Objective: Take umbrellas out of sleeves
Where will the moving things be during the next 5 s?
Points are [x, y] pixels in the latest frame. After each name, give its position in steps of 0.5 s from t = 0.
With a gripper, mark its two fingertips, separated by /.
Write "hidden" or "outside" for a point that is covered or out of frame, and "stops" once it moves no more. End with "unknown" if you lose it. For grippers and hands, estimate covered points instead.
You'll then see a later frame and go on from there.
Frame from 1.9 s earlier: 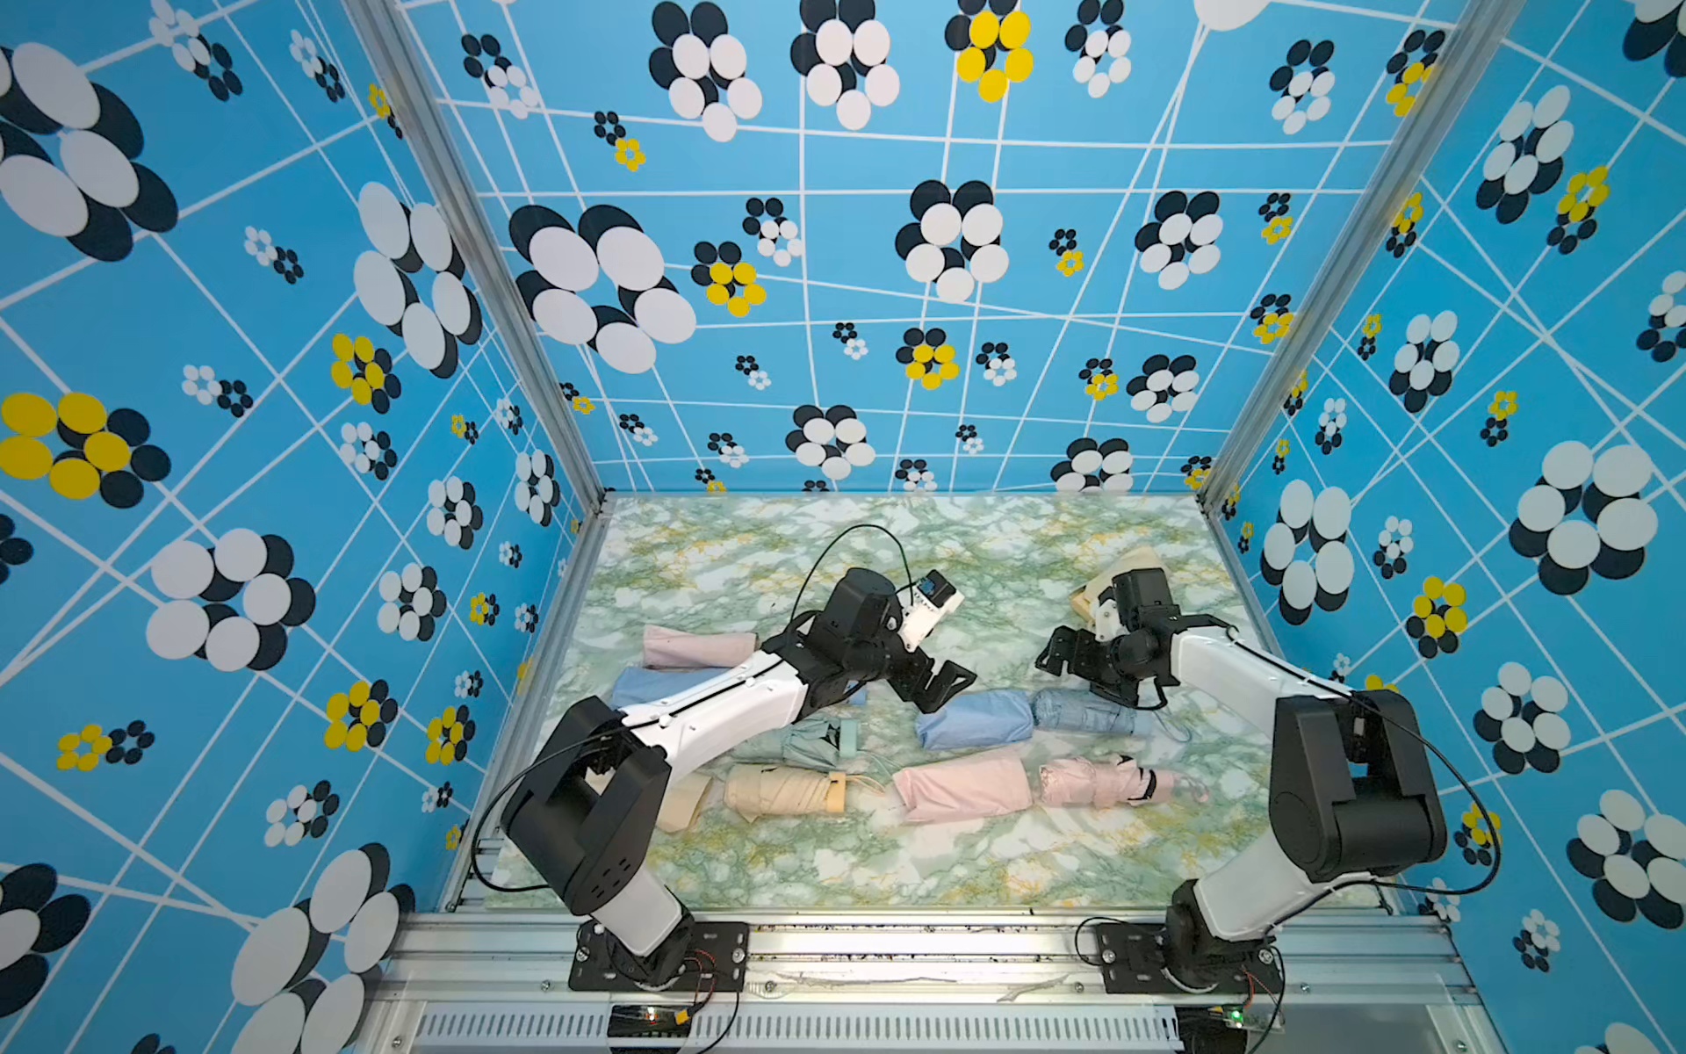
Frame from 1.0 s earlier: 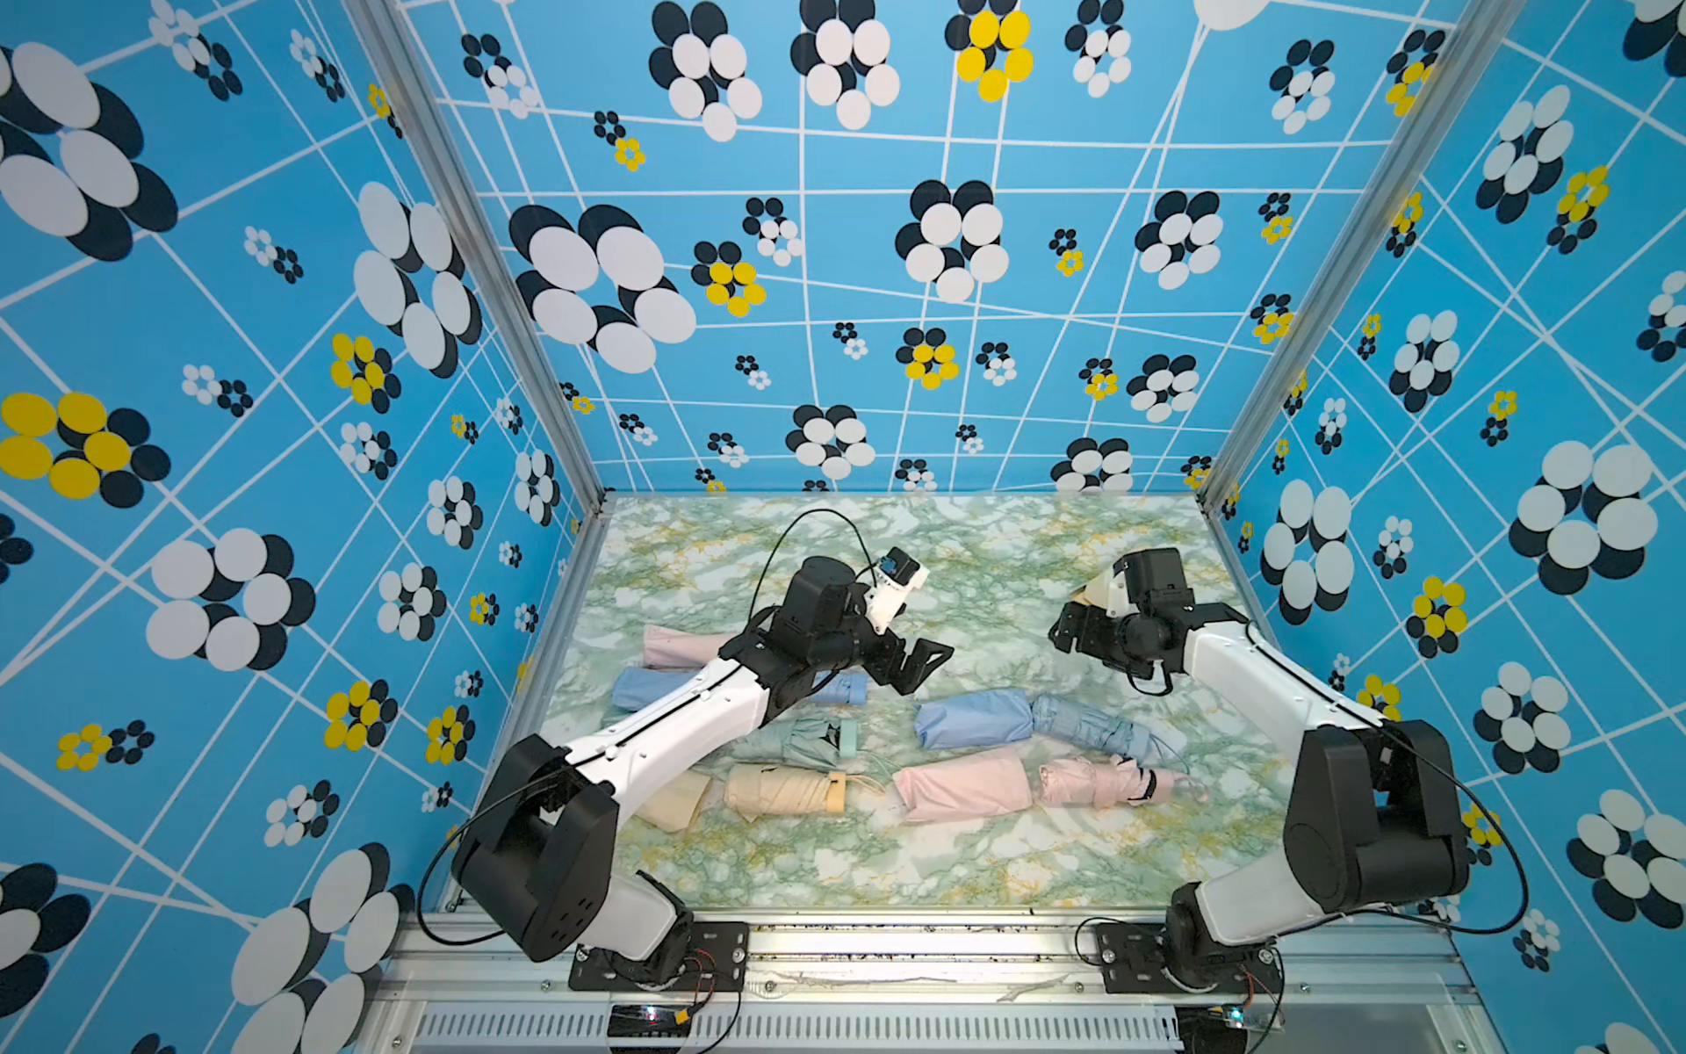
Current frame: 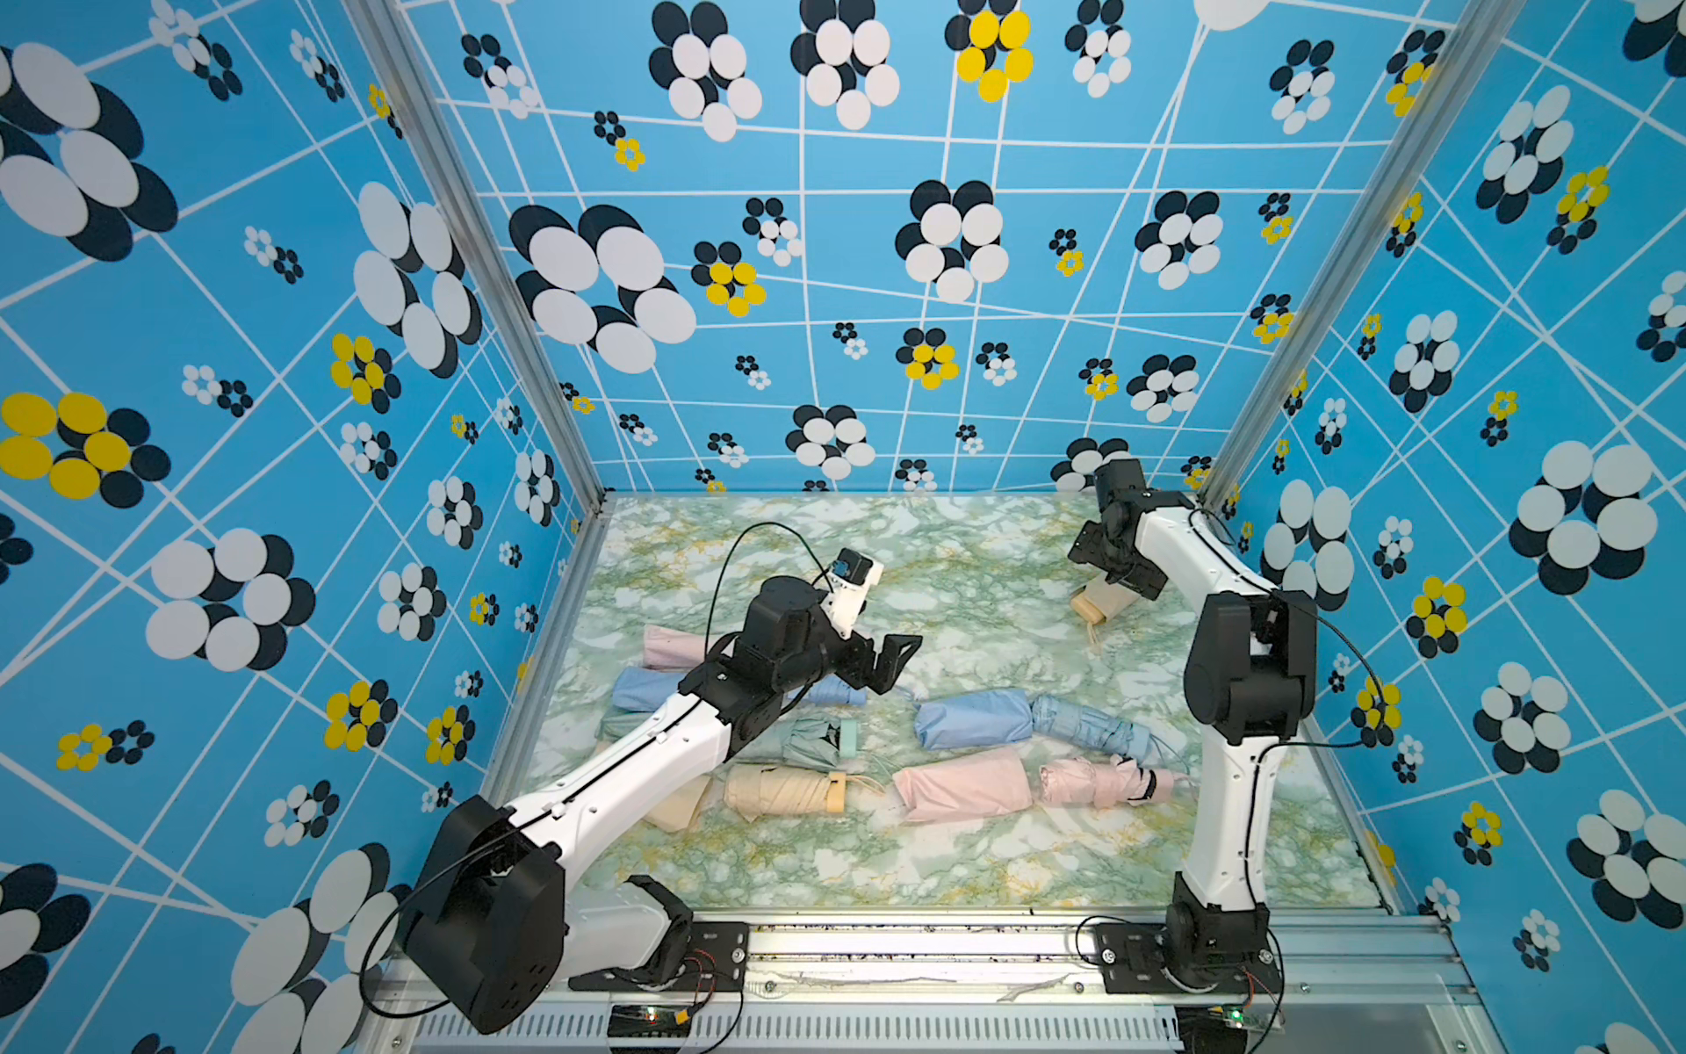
beige umbrella sleeve: [1117, 585] [1114, 585] [1109, 584] [1082, 583] [1005, 591] [964, 623] [953, 658] stops
beige folded umbrella: [1112, 590] [1109, 590] [1104, 590] [1077, 588] [1006, 596] [969, 627] [959, 658] stops
robot's left gripper: [867, 606]/[919, 640] [867, 606]/[920, 640] [868, 607]/[921, 641] [870, 608]/[921, 641] [862, 607]/[916, 635] [834, 600]/[890, 613] [821, 603]/[875, 608] [834, 625]/[879, 625] [857, 633]/[897, 632] [880, 643]/[907, 645] [886, 651]/[908, 652]
robot's right gripper: [1091, 560]/[1146, 587] [1089, 578]/[1141, 607] [1088, 585]/[1124, 607] [1066, 583]/[1093, 597] [994, 613]/[1016, 612] [977, 649]/[988, 632] [980, 678]/[979, 654] [976, 673]/[971, 634] [957, 627]/[975, 565] [998, 570]/[1059, 540] [1006, 598]/[1069, 590]

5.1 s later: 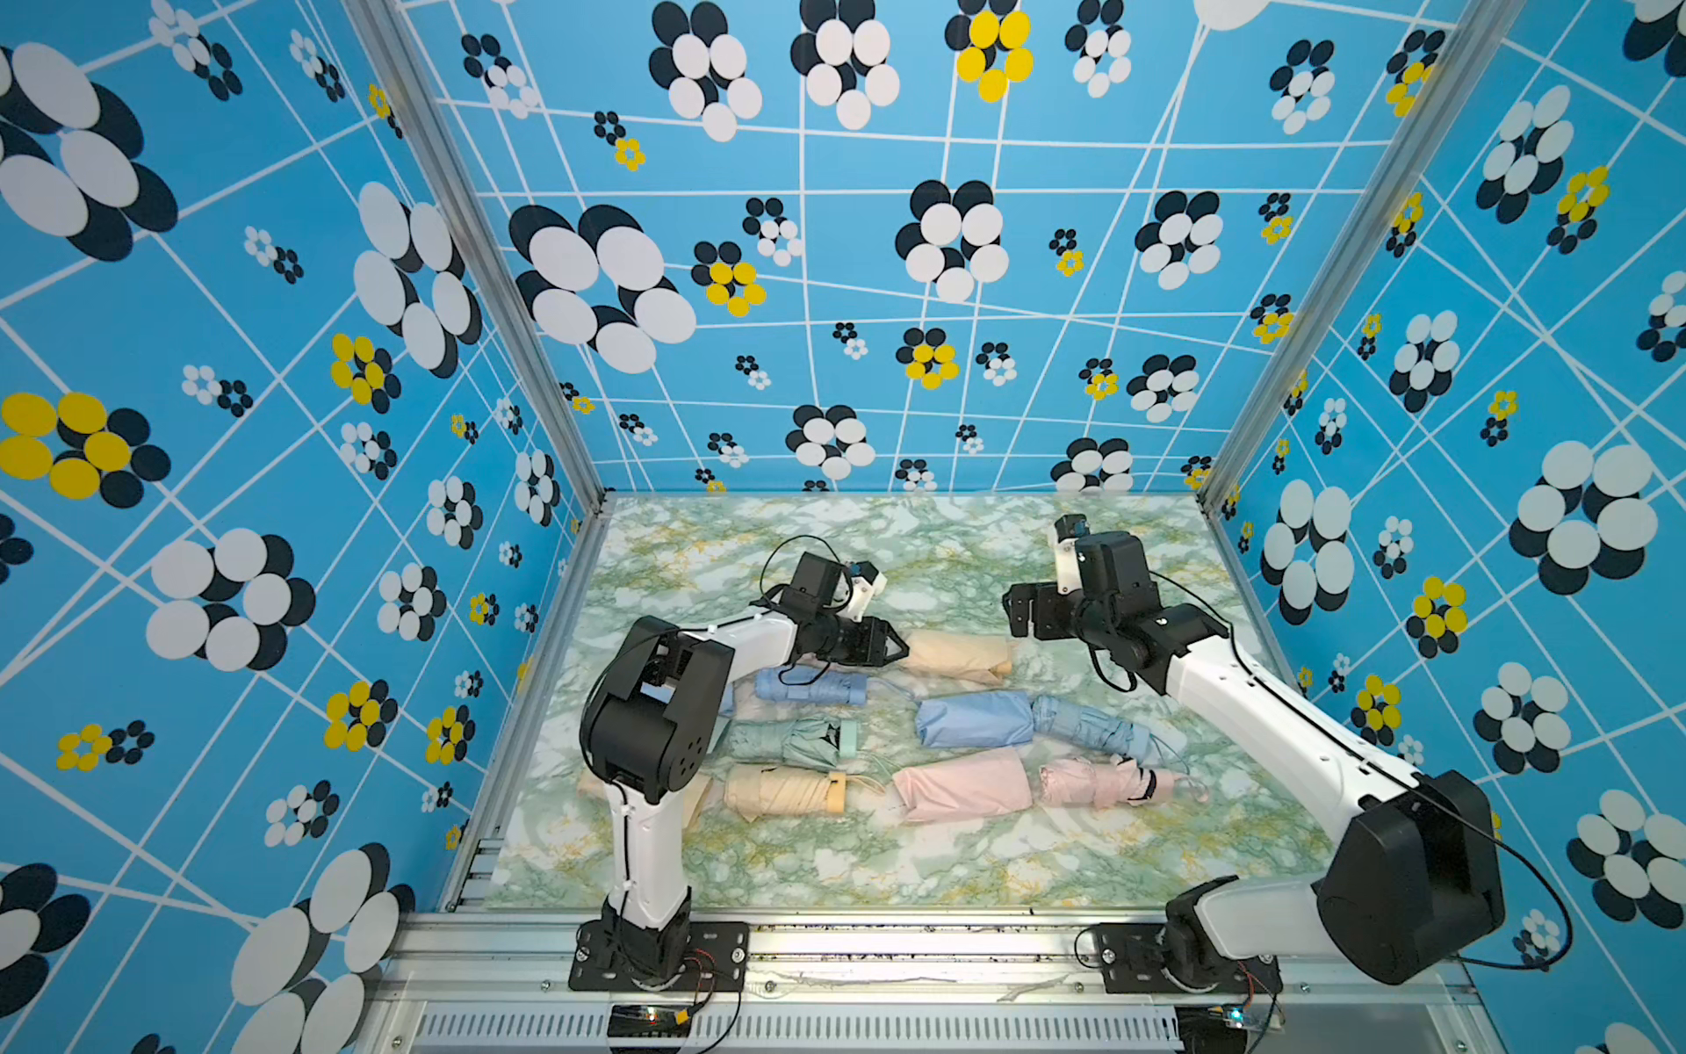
beige folded umbrella: [959, 656] [959, 656] [959, 656] [959, 656] [959, 656] [959, 656] [960, 656] [967, 656] [978, 658] [993, 663] [1013, 667]
robot's right gripper: [1006, 600]/[1069, 595] [1018, 586]/[1072, 608] [1015, 585]/[1052, 620] [1015, 615]/[1037, 645] [1014, 626]/[1025, 644] [1014, 631]/[1017, 637] [1016, 636]/[1017, 637] [1028, 639]/[1028, 640] [1043, 640]/[1044, 641] [1058, 645]/[1058, 646] [1084, 651]/[1084, 652]

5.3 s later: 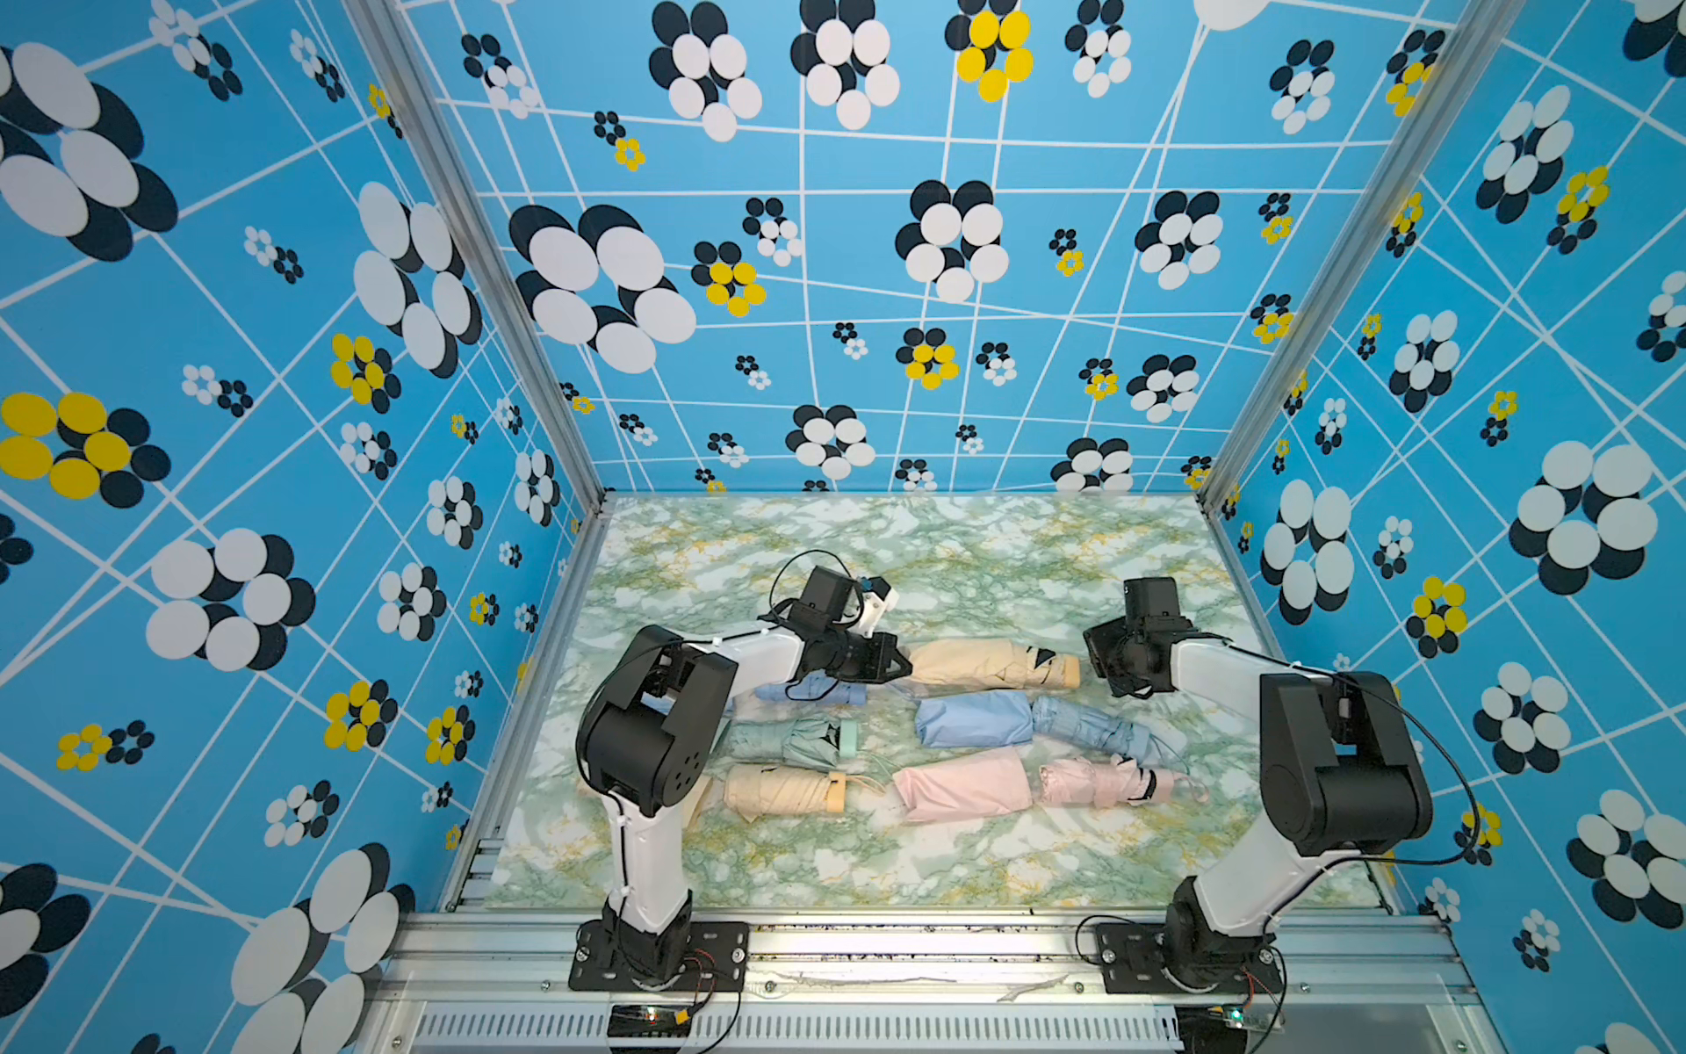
beige folded umbrella: [1027, 669] [1043, 672] [1054, 672] [1074, 672] [1092, 670] [1096, 669] [1096, 669] [1098, 677] [1100, 689] stops
robot's right gripper: [1094, 655]/[1095, 656] [1110, 659]/[1111, 660] [1121, 661]/[1121, 663] [1139, 665]/[1140, 666] [1160, 652]/[1160, 653] [1154, 630]/[1176, 659] [1112, 584]/[1150, 625] [1038, 590]/[1078, 621] [1024, 618]/[1065, 647] [1026, 627]/[1067, 657] [1033, 583]/[1074, 612]

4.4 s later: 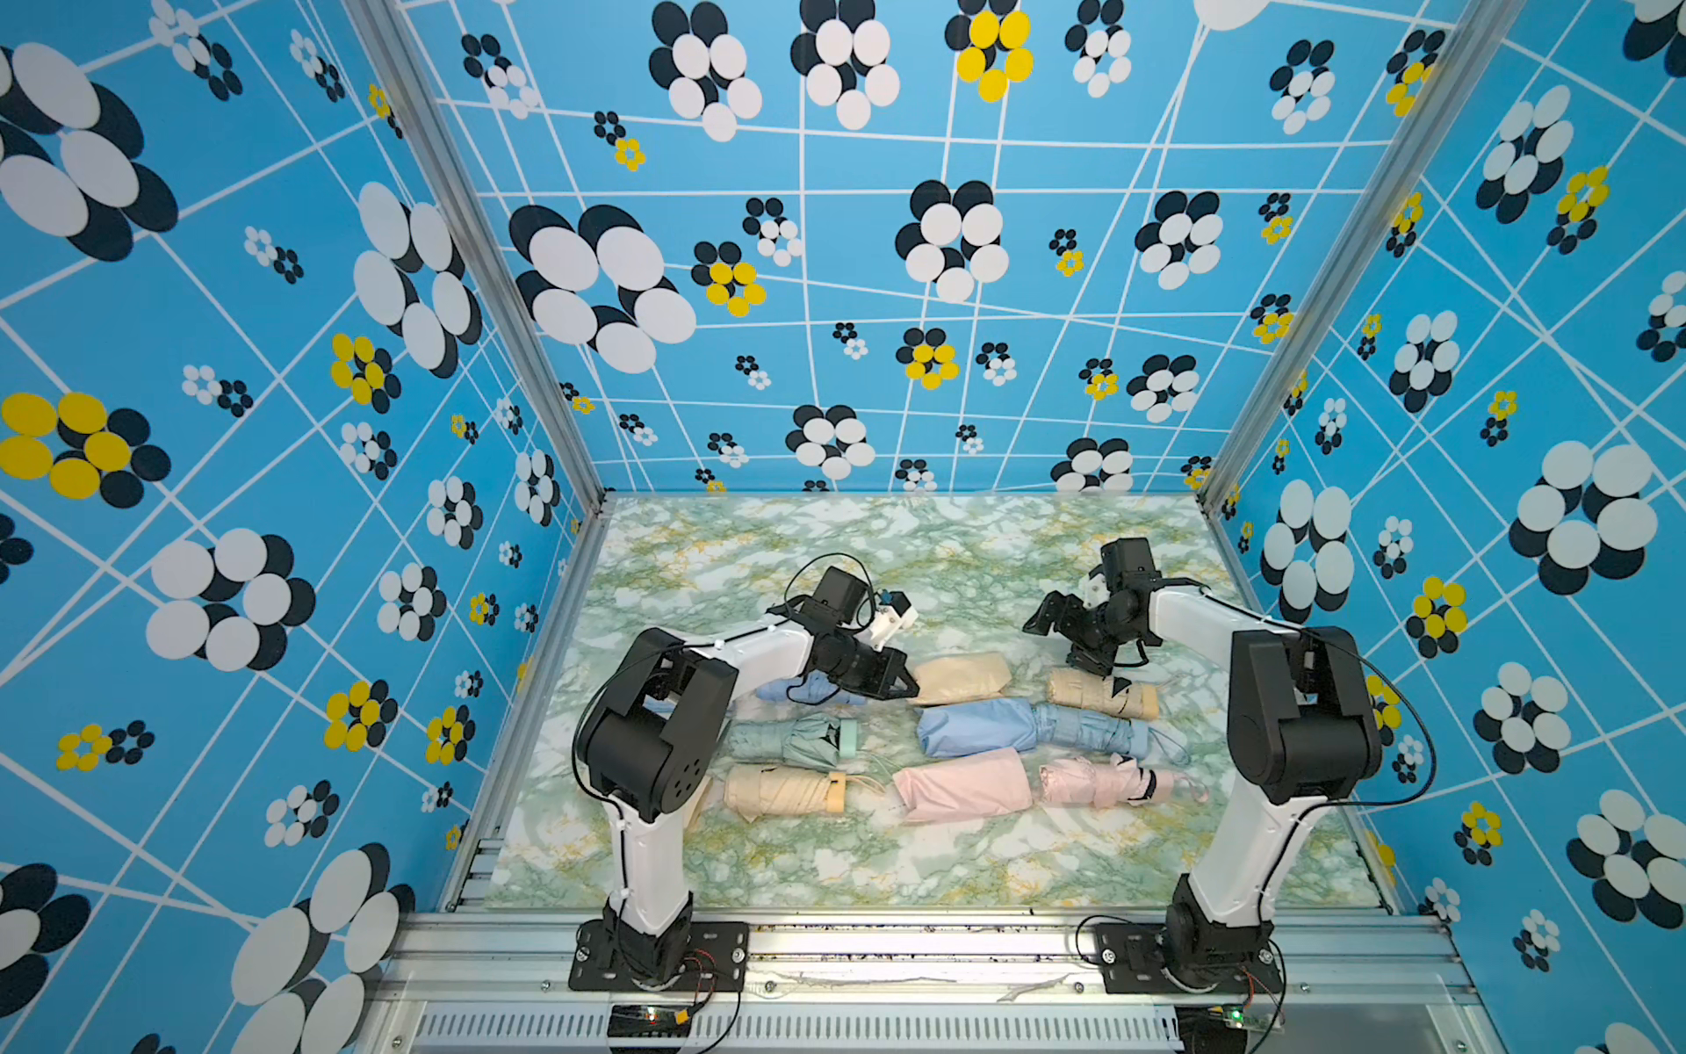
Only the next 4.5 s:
robot's left gripper: [918, 692]/[918, 692] [916, 691]/[920, 692] [899, 659]/[934, 671] [816, 607]/[874, 632] [668, 642]/[737, 640] [651, 653]/[715, 645] [667, 631]/[728, 629] [674, 637]/[734, 636] [686, 634]/[745, 639] unknown
robot's right gripper: [1025, 629]/[1066, 659] [1033, 588]/[1072, 618] [1034, 577]/[1076, 605] [1061, 584]/[1108, 601] [1111, 630]/[1179, 642] stops

